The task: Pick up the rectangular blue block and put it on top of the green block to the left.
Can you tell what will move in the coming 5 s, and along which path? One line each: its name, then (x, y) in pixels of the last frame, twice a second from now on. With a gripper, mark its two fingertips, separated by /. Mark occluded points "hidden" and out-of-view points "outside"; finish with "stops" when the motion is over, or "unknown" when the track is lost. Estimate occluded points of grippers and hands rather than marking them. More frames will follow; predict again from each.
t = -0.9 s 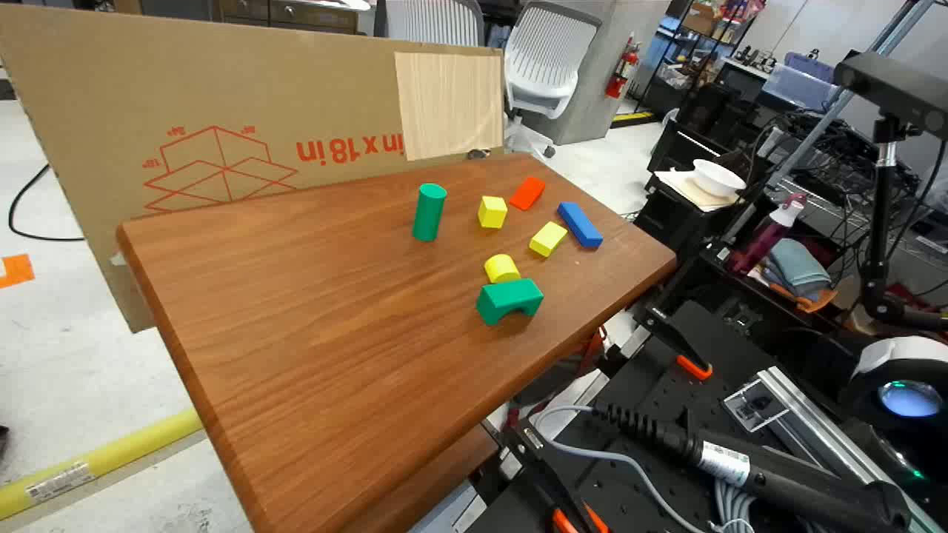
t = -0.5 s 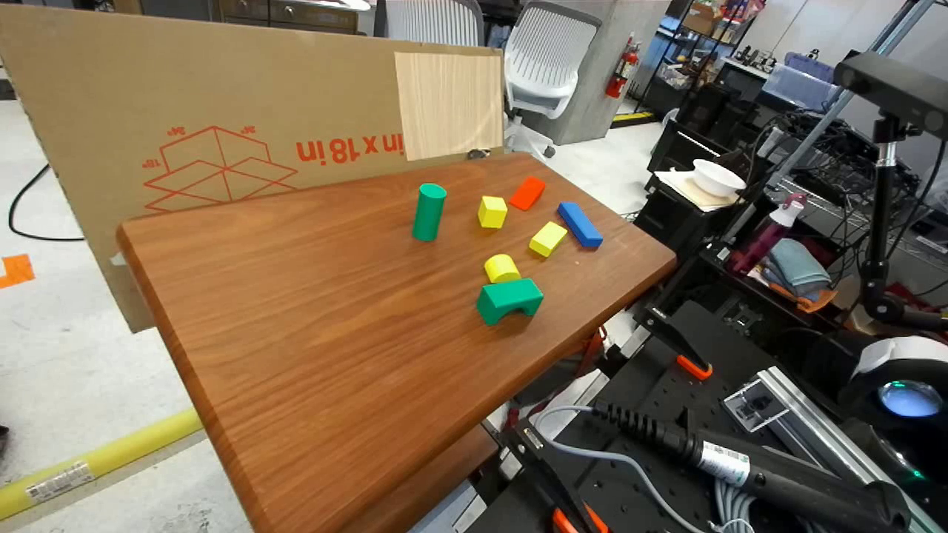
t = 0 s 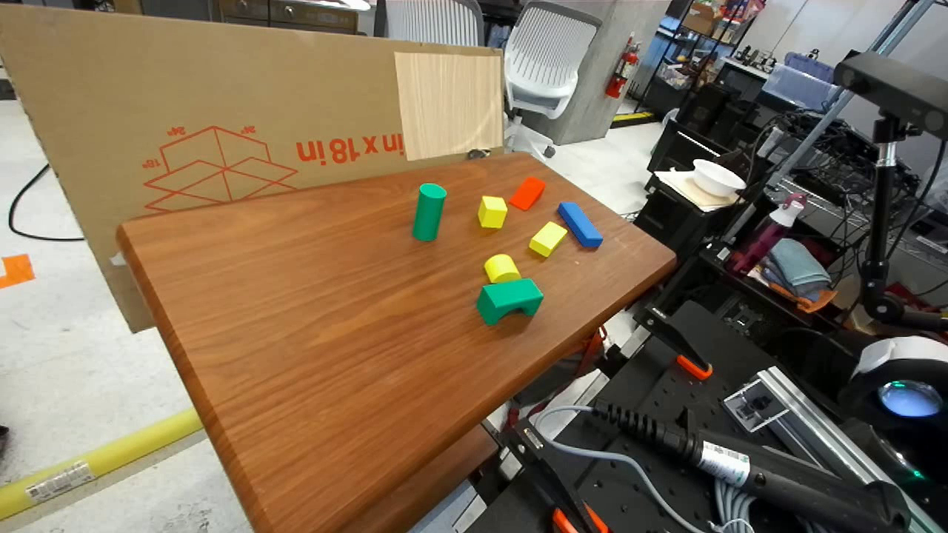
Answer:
blue rectangular block: (579, 225) (579, 225) (579, 225) (579, 225) (579, 225) (579, 225) (579, 224) (578, 224) (561, 226) (546, 263) (547, 287)
yellow rectangular block: (548, 238) (548, 238) (548, 238) (548, 238) (548, 238) (548, 238) (546, 238) (543, 237) (532, 245) stops
gripper: outside (913, 65)/(871, 83) (808, 163)/(748, 174) (742, 215)/(682, 224) (672, 229)/(612, 230) (622, 238)/(565, 234) (601, 219)/(559, 213) (588, 226)/(568, 224) (571, 228)/(551, 226) (543, 261)/(523, 265) (552, 288)/(538, 297)

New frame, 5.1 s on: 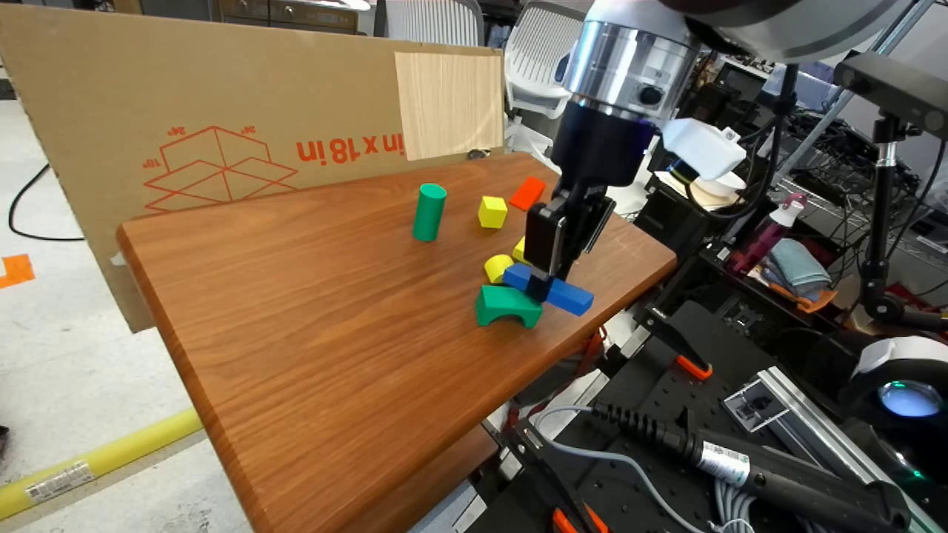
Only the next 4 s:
blue rectangular block: (548, 289) (536, 284) (529, 284) (530, 291) stops
gripper: (551, 288)/(537, 297) (540, 276)/(529, 290) (526, 279)/(519, 296) (520, 294)/(522, 314) (524, 282)/(535, 304) (530, 281)/(548, 311) (527, 252)/(556, 310) (562, 174)/(561, 221) unknown

